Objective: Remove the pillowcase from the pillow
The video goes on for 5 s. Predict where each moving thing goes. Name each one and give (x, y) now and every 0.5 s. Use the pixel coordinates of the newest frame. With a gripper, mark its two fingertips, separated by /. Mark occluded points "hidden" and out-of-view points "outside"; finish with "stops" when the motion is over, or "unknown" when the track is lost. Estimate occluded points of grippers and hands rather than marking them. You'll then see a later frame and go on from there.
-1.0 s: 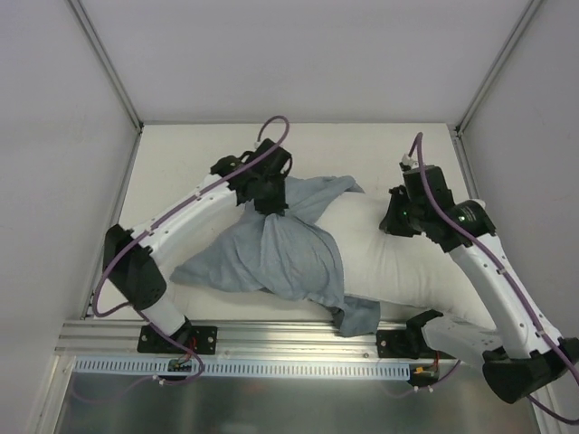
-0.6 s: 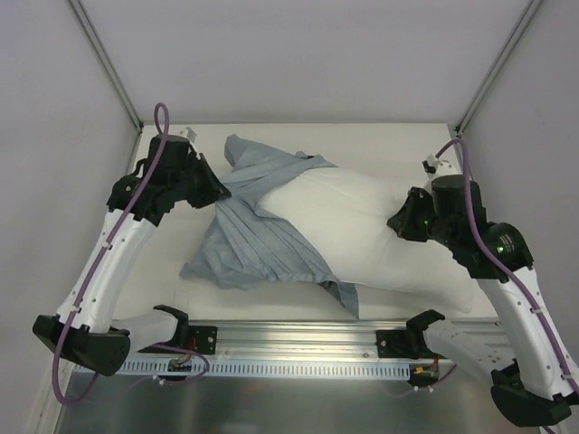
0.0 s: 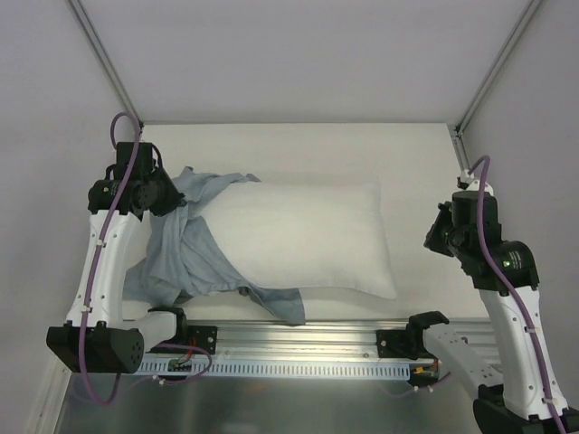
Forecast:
blue-grey pillowcase: (201, 248) (197, 250) (197, 250) (231, 253) (246, 252) (247, 248) (266, 207) (264, 215) (264, 220) (264, 224) (259, 226)
white pillow: (289, 235) (283, 235) (283, 235) (307, 218) (318, 210) (324, 212) (353, 222) (349, 228) (346, 234) (346, 237) (357, 250)
robot's left gripper: (184, 202)/(184, 202) (181, 212)/(211, 197) (183, 222)/(212, 208) (213, 225)/(241, 219) (284, 249)/(314, 251) (291, 255)/(305, 255) (226, 230)/(227, 230) (222, 241)/(223, 241) (223, 241)/(224, 241) (223, 240)/(224, 240) (215, 229)/(215, 228)
robot's right gripper: (429, 235)/(429, 235) (360, 236)/(392, 231) (291, 266)/(312, 243) (348, 211)/(348, 211) (364, 217)/(364, 217) (368, 219)/(368, 219) (414, 220)/(414, 220) (386, 213)/(411, 225) (299, 240)/(329, 227) (314, 237)/(314, 237) (351, 262)/(351, 262)

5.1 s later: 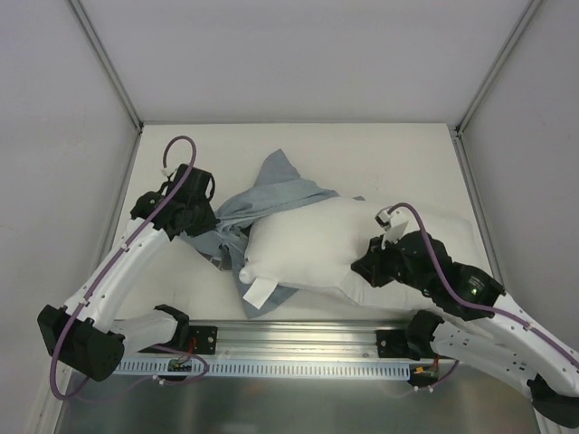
blue-grey pillowcase: (259, 226) (252, 228) (252, 231) (241, 241) (213, 231) (203, 232) (203, 234) (206, 236) stops
white pillow: (358, 251) (362, 258) (362, 258) (376, 253) (374, 253) (380, 250) (383, 227) (371, 210) (360, 193) stops
robot's left gripper: (212, 226)/(212, 226) (203, 213)/(236, 202) (280, 205)/(308, 204) (261, 182)/(262, 182) (181, 155)/(182, 154) (158, 156)/(158, 156) (169, 172)/(169, 171) (167, 171)/(168, 171) (163, 175)/(189, 154) (219, 186)/(248, 181) (252, 229)/(275, 232)
robot's right gripper: (353, 265)/(353, 265) (352, 280)/(352, 280) (350, 281)/(350, 281) (376, 271)/(376, 271) (389, 273)/(389, 273) (405, 260)/(405, 260) (387, 213)/(387, 213) (410, 142)/(410, 142) (353, 169)/(383, 174) (364, 169)/(396, 174) (392, 191)/(428, 198)

